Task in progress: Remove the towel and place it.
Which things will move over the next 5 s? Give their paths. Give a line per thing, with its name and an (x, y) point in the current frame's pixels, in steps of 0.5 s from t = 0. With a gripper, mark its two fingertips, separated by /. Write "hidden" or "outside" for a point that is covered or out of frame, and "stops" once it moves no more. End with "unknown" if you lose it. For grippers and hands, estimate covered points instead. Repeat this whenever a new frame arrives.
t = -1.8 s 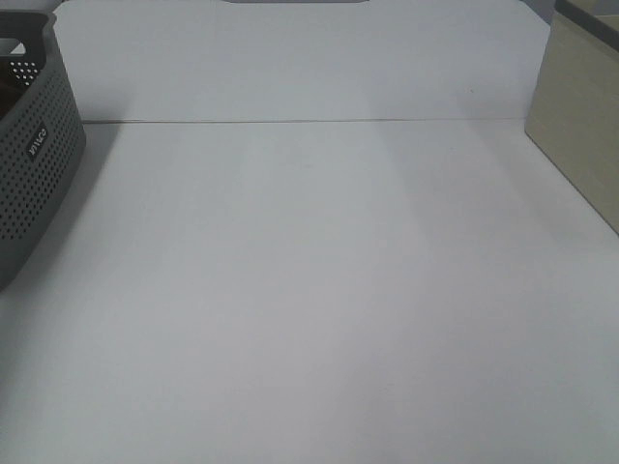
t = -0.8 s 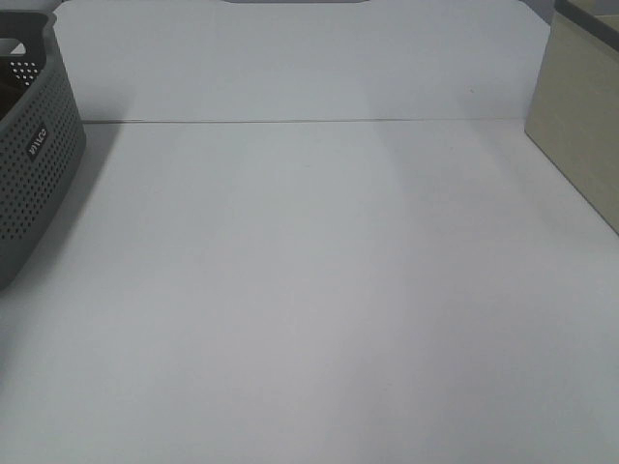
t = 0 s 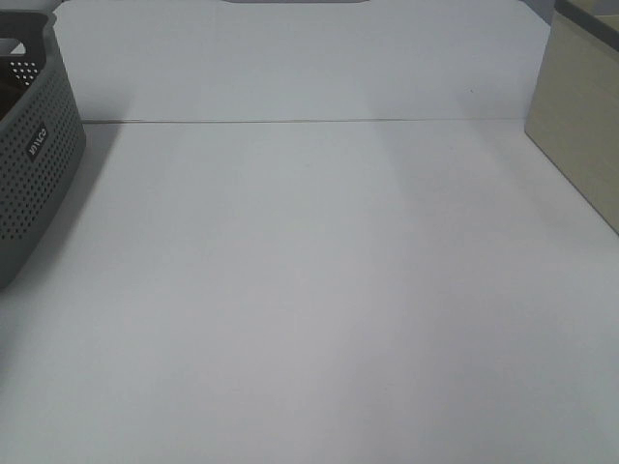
brown towel: (8, 95) (8, 94) (8, 89) (13, 58) (79, 58) (141, 67) (181, 87) (196, 84) (209, 82) (218, 84) (223, 88)
right gripper: outside outside outside outside outside outside (433, 145)/(479, 87) (338, 133)/(367, 84) (299, 156)/(312, 104) (305, 162)/(311, 125) (307, 141)/(311, 126)

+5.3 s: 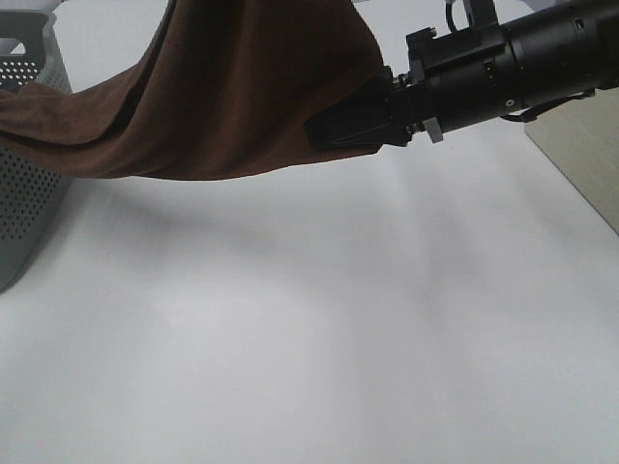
brown towel: (224, 92) (263, 60) (303, 74) (344, 91) (313, 77) (311, 77) (297, 68) (273, 66) (296, 72) (293, 75) (289, 78)

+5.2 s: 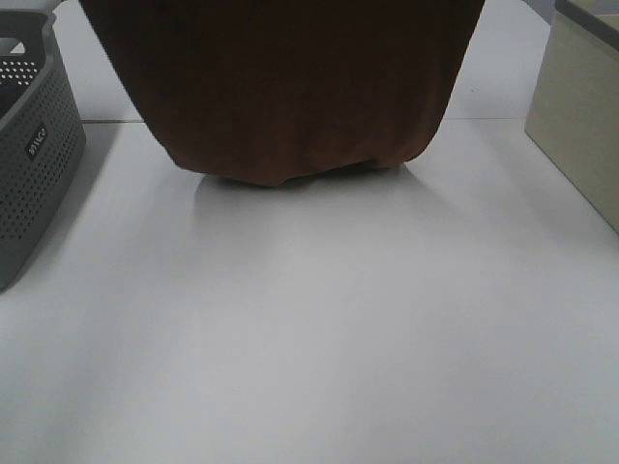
brown towel: (288, 79) (295, 148) (302, 224) (311, 308) (317, 334) stops
left gripper: outside outside outside outside outside outside outside outside (129, 228)/(213, 236) (121, 202)/(198, 201) (129, 190)/(200, 186)
right gripper: outside outside (587, 198)/(589, 188) (590, 369)/(592, 360) outside outside outside (501, 423)/(565, 411) (486, 266)/(555, 270) (451, 174)/(519, 182) (428, 165)/(493, 173)

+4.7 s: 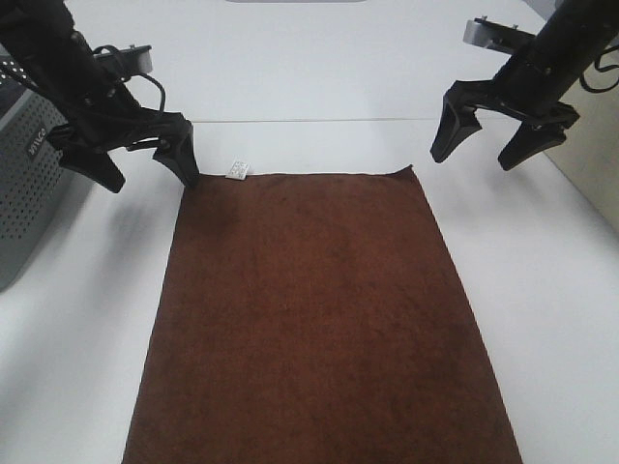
brown towel: (317, 336) (317, 336) (317, 336) (317, 336) (317, 336) (317, 336) (319, 326) (327, 303) (325, 293) (322, 288) (323, 300)
left gripper: (117, 190)/(192, 186) (134, 190)/(205, 186) (152, 190)/(218, 187) (168, 191)/(227, 189) (203, 196)/(236, 197) (223, 199)/(229, 199) (222, 177)/(228, 177) (227, 121)/(234, 121) (228, 98)/(236, 96) (227, 92)/(235, 90) (228, 117)/(237, 115)
right gripper: (437, 161)/(505, 168) (423, 167)/(486, 176) (408, 174)/(468, 184) (395, 174)/(448, 186) (380, 181)/(416, 183) (389, 186)/(395, 184) (393, 165)/(399, 163) (396, 107)/(402, 105) (396, 93)/(402, 91) (395, 89)/(402, 88) (391, 111)/(398, 111)

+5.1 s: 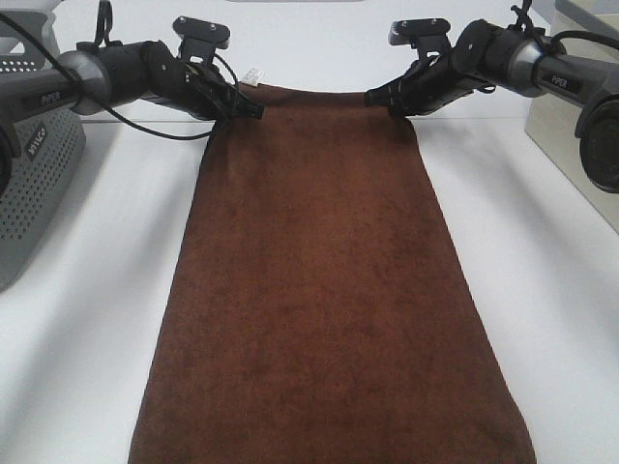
left gripper: (228, 120)/(237, 118) (230, 131)/(239, 129) (232, 123)/(252, 118) (232, 122)/(253, 116) (233, 123)/(254, 117) (234, 123)/(255, 118) (234, 125)/(256, 119) (235, 127)/(256, 121) outside outside outside
right gripper: (391, 114)/(398, 114) (389, 112)/(396, 112) (385, 105)/(398, 110) (383, 102)/(398, 109) (378, 120)/(392, 126) (380, 123)/(394, 130) (386, 115)/(400, 123) (392, 106)/(406, 115) outside outside outside

